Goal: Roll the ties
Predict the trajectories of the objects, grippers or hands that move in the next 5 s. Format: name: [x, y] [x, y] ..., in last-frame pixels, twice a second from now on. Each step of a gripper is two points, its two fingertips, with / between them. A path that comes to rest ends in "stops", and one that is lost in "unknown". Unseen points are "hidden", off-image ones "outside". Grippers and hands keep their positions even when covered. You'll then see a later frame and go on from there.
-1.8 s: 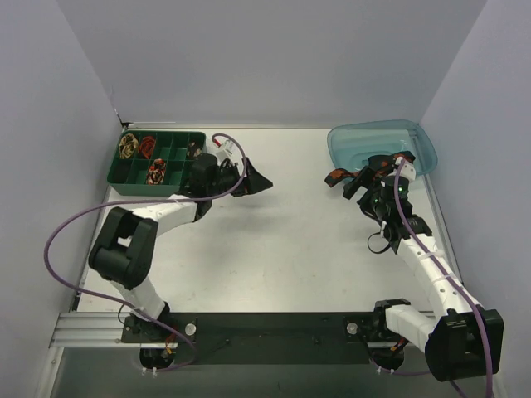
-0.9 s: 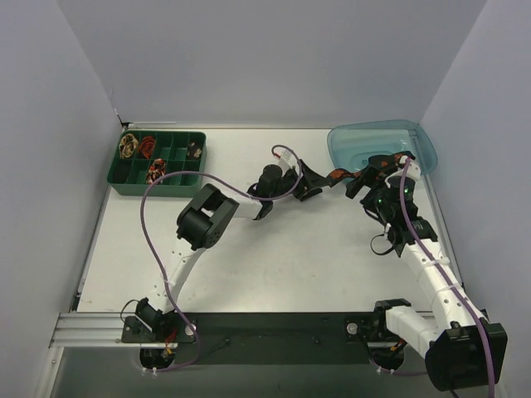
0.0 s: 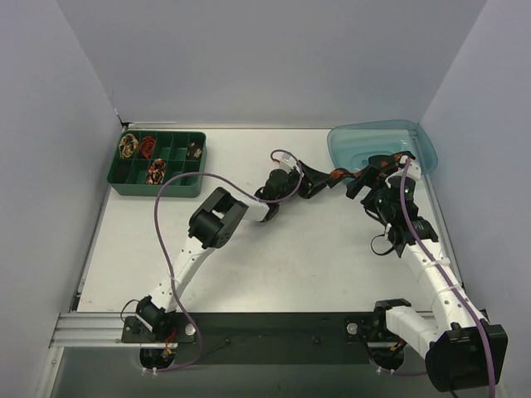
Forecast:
dark tie with orange flowers: [378, 165] [378, 165] [365, 164] [344, 163] [318, 158] [283, 186] [261, 220] [255, 222] [278, 223] [307, 229] [315, 233]
left gripper: [333, 177]/[328, 183] [334, 175]/[332, 179] [323, 157]/[321, 160] [302, 129]/[300, 132] [275, 104]/[272, 108] [229, 137]/[227, 141] [202, 189]/[201, 192] [190, 208]/[188, 211] [197, 206]/[195, 209] [208, 213]/[206, 216] [205, 231]/[204, 234]
right gripper: [346, 187]/[351, 199] [346, 187]/[351, 199] [345, 186]/[350, 197] [343, 183]/[349, 195] [341, 181]/[347, 192] [330, 180]/[339, 189] [317, 188]/[326, 192] [308, 196]/[317, 198] [325, 205]/[334, 207] [360, 217]/[369, 219] [340, 217]/[347, 217]

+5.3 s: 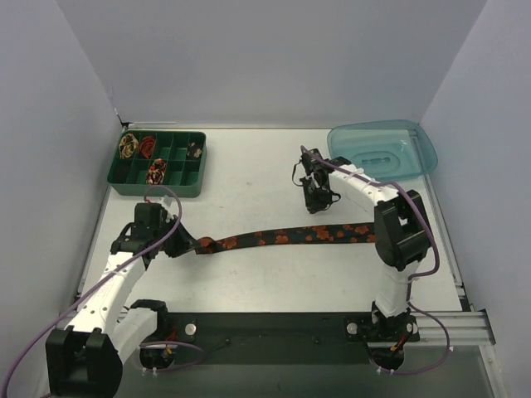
dark tie with orange flowers: [314, 235] [312, 234] [311, 234] [310, 235] [310, 235] [310, 235] [313, 233] [317, 229] [317, 230] [317, 233] [326, 236]
left gripper: [201, 244]/[199, 246] [193, 243]/[190, 247] [191, 240]/[184, 248] [191, 236]/[177, 248] [191, 231]/[175, 242] [197, 242]/[187, 251] [196, 241]/[192, 246] [194, 239]/[189, 245] [195, 236]/[186, 244] [204, 238]/[194, 248] [213, 247]/[211, 254]
right gripper: [310, 213]/[316, 212] [275, 222]/[278, 222] [288, 223]/[293, 223] [303, 223]/[309, 223] [290, 228]/[296, 228] [272, 234]/[278, 234] [276, 238]/[282, 237] [286, 237]/[292, 237] [279, 232]/[284, 231] [270, 226]/[273, 226] [282, 234]/[285, 233]

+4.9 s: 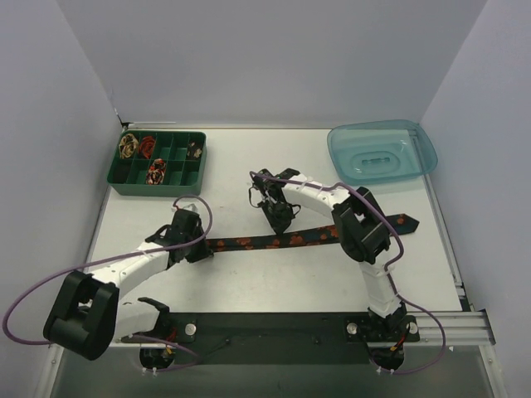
dark tie with orange flowers: [322, 235] [331, 237] [332, 236] [333, 235] [333, 235] [333, 236] [328, 236] stops
left gripper: [212, 249]/[211, 255] [211, 241]/[207, 249] [207, 233]/[196, 243] [208, 234]/[200, 243] [207, 237]/[203, 243] [205, 237]/[203, 240] [207, 226]/[205, 229] [216, 224]/[213, 229] stops
right gripper: [278, 235]/[281, 234] [279, 230]/[282, 229] [262, 222]/[267, 220] [242, 223]/[246, 222] [227, 233]/[230, 232] [226, 240]/[229, 240] [223, 238]/[227, 237] [222, 237]/[225, 237] [219, 238]/[222, 238] [221, 235]/[224, 235] [241, 224]/[244, 224]

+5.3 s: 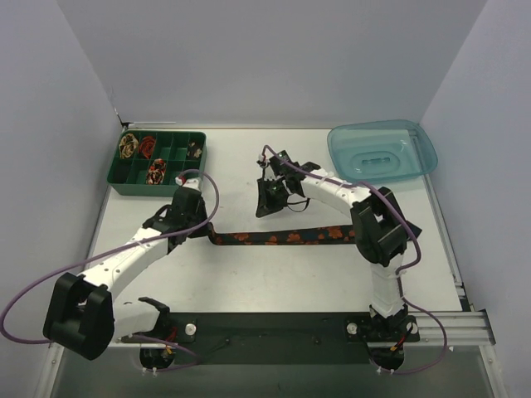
dark tie with orange flowers: [324, 235] [325, 235] [328, 235] stops
left gripper: [212, 226]/[209, 231] [223, 230]/[220, 235] [236, 233]/[232, 238] [243, 235]/[238, 240] [242, 235]/[238, 240] [239, 234]/[233, 240] [232, 229]/[223, 237] [229, 227]/[219, 237] [229, 232]/[221, 240] [229, 230]/[225, 235] [232, 223]/[230, 228]
right gripper: [256, 216]/[260, 216] [261, 217]/[264, 217] [261, 217]/[265, 217] [261, 217]/[265, 217] [258, 219]/[261, 219] [244, 227]/[247, 227] [238, 234]/[241, 234] stops

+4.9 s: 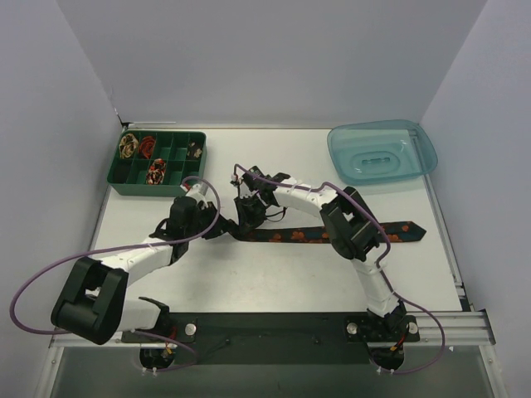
dark tie with orange flowers: [332, 235] [332, 235] [332, 235] [325, 234] [315, 234] [314, 234] [317, 234] stops
left gripper: [231, 223]/[229, 228] [236, 223]/[233, 229] [236, 222]/[233, 229] [228, 224]/[225, 230] [221, 227]/[217, 230] [232, 232]/[227, 232] [238, 235]/[233, 234] [244, 237]/[237, 236] [247, 234]/[237, 237] [246, 230]/[235, 236] [229, 230]/[213, 238]
right gripper: [241, 235]/[246, 235] [241, 235]/[246, 235] [241, 235]/[246, 235] [251, 222]/[254, 222] [264, 216]/[267, 216] [268, 216]/[272, 216] [269, 218]/[273, 218] [270, 219]/[273, 219] [266, 222]/[269, 221] [258, 225]/[261, 224] [244, 231]/[247, 231]

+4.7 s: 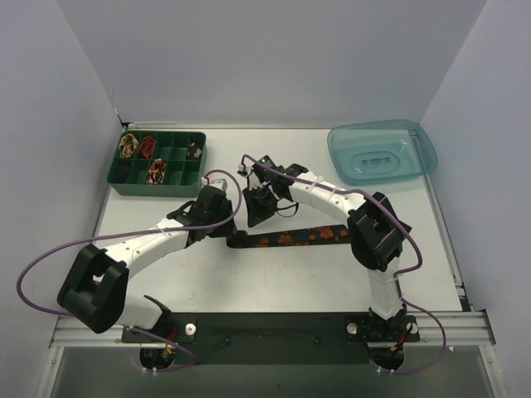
dark tie with orange flowers: [320, 235] [320, 235] [320, 235] [320, 235] [320, 235] [317, 237] [316, 238] [316, 238] [304, 238] stops
left gripper: [236, 230]/[227, 236] [230, 230]/[214, 239] [234, 232]/[218, 241] [236, 233]/[221, 243] [234, 235]/[224, 242] [235, 227]/[230, 233] [236, 224]/[232, 229] [235, 225]/[230, 230] [226, 230]/[221, 232] [230, 231]/[225, 232] [235, 233]/[230, 232]
right gripper: [248, 227]/[251, 226] [244, 233]/[248, 233] [245, 236]/[249, 236] [246, 239]/[250, 238] [246, 239]/[250, 238] [243, 238]/[247, 237] [242, 237]/[246, 237] [244, 235]/[248, 235] [260, 216]/[264, 216] [265, 219]/[269, 219] [269, 221]/[272, 221]

